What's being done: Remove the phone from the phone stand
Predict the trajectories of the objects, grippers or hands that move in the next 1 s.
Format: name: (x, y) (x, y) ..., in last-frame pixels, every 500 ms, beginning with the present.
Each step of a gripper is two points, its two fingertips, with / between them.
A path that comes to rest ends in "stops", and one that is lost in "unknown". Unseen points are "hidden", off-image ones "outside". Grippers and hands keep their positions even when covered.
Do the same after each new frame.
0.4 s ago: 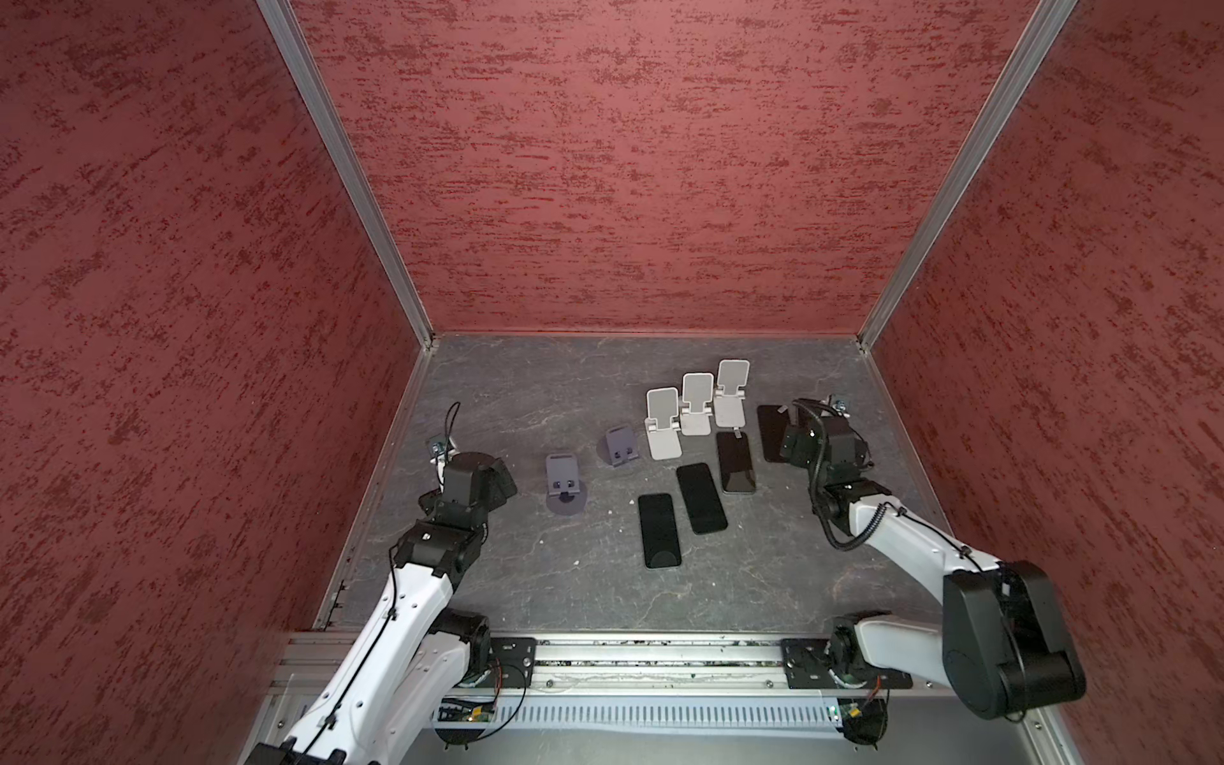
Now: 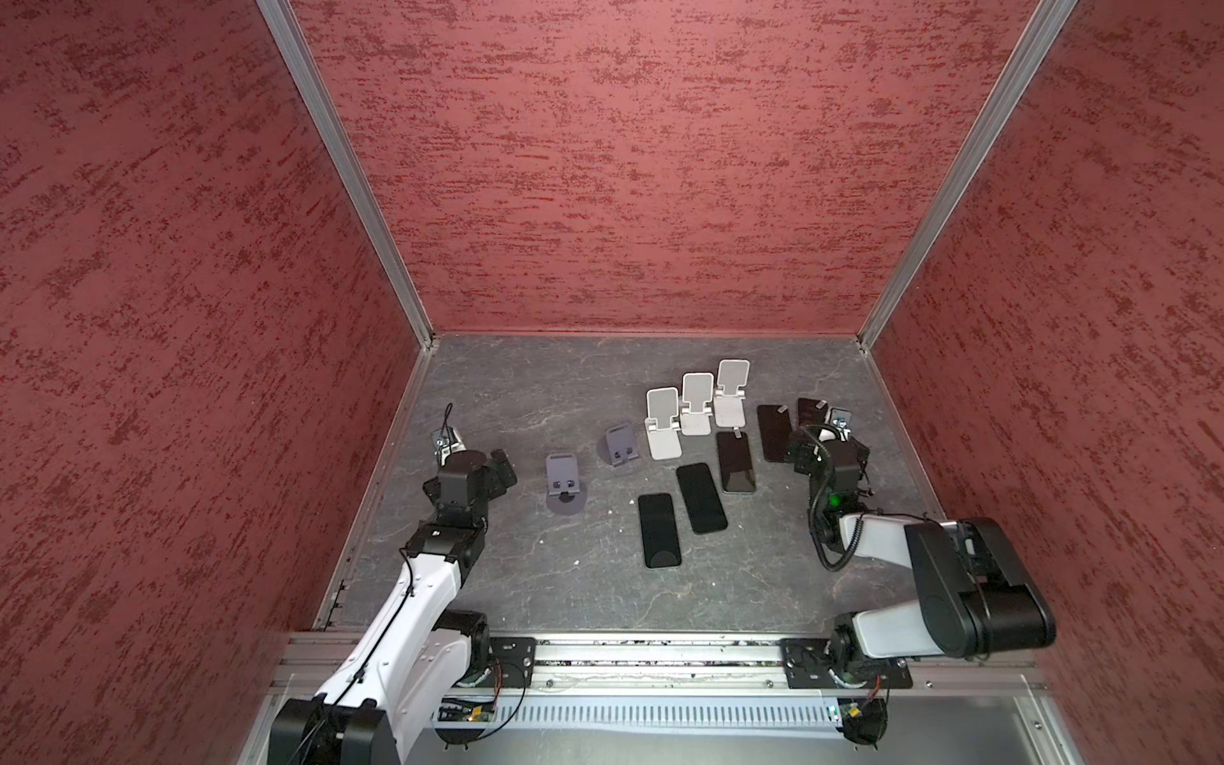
robot's left gripper: (449, 473)/(497, 453) (463, 451)/(510, 439) (465, 432)/(511, 424)

